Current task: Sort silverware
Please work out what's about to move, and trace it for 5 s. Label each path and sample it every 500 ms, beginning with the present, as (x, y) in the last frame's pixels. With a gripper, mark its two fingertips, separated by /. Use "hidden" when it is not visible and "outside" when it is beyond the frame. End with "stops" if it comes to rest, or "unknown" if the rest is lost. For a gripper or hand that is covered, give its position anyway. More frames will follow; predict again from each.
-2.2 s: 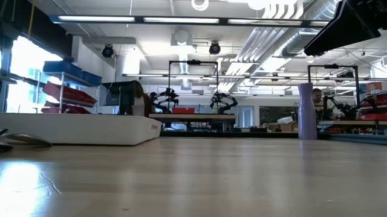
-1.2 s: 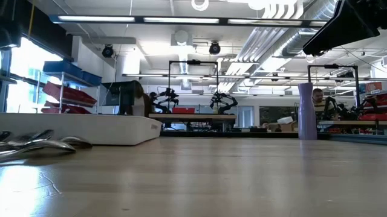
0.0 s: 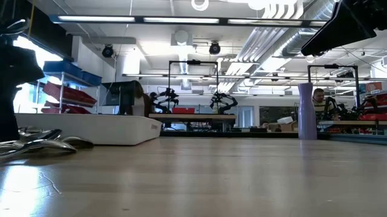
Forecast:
silver spoon: (18, 133) (24, 95) (49, 67) (108, 56) (95, 85) (103, 99) hidden hidden hidden hidden hidden
robot's left gripper: (8, 142)/(9, 142) (23, 90)/(23, 90) (63, 53)/(63, 53) (122, 32)/(122, 32) (100, 59)/(100, 59) (108, 86)/(108, 86) (107, 108)/(110, 108) (117, 87)/(124, 86) (60, 79)/(61, 77) (5, 116)/(5, 117) (35, 125)/(42, 131)
robot's right gripper: (301, 54)/(302, 52) (301, 54)/(302, 52) (302, 54)/(302, 52) (300, 54)/(300, 51) (277, 53)/(280, 46) (275, 65)/(277, 59) (279, 63)/(280, 57) (280, 66)/(281, 60) (283, 70)/(284, 66) (295, 64)/(294, 62) (294, 63)/(293, 61)

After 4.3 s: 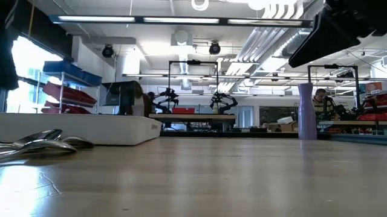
silver spoon: (35, 148) (35, 148) (35, 148) (47, 148) (59, 147) hidden hidden hidden hidden hidden (25, 12)
robot's left gripper: (20, 87)/(20, 87) (26, 126)/(31, 131) (30, 131)/(36, 137) (34, 168)/(43, 176) (49, 159)/(49, 159) outside outside outside outside outside outside
robot's right gripper: (290, 66)/(290, 64) (294, 63)/(293, 60) (294, 63)/(293, 61) (296, 64)/(294, 62) (295, 63)/(294, 61) outside outside outside outside outside outside

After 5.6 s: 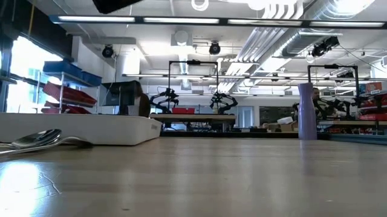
silver spoon: hidden hidden hidden hidden (99, 19) (128, 36) (128, 43) (105, 40) (103, 74) hidden hidden
robot's left gripper: outside outside outside outside (183, 11)/outside (170, 33)/(170, 32) (150, 44)/(150, 44) (114, 45)/(114, 45) (112, 76)/(112, 76) (108, 102)/(108, 102) (106, 108)/(112, 105)

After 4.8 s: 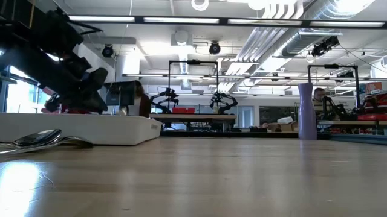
robot's left gripper: (104, 110)/(107, 109) (122, 71)/(125, 68) outside outside outside outside outside outside outside outside outside

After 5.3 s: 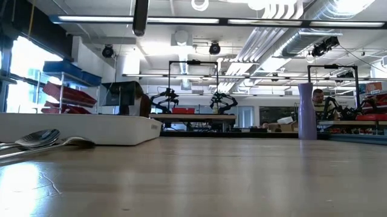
silver spoon: (141, 12) (140, 17) (107, 16) (108, 45) (107, 83) (111, 98) hidden hidden hidden hidden hidden
robot's left gripper: outside outside outside (111, 52)/(111, 52) (109, 96)/(109, 96) (104, 115)/(106, 115) (110, 86)/(114, 83) (1, 68)/(1, 67) outside outside outside

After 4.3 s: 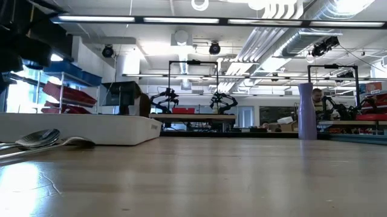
silver spoon: (31, 140) (33, 141) (35, 142) (37, 143) (40, 145) stops
silver fork: (51, 146) (51, 147) (52, 148) (53, 149) (58, 151) stops
robot's left gripper: outside outside outside/(7, 143) (2, 145)/(25, 144) outside outside/(26, 131) outside/(0, 144) outside outside outside (21, 112)/(21, 112)

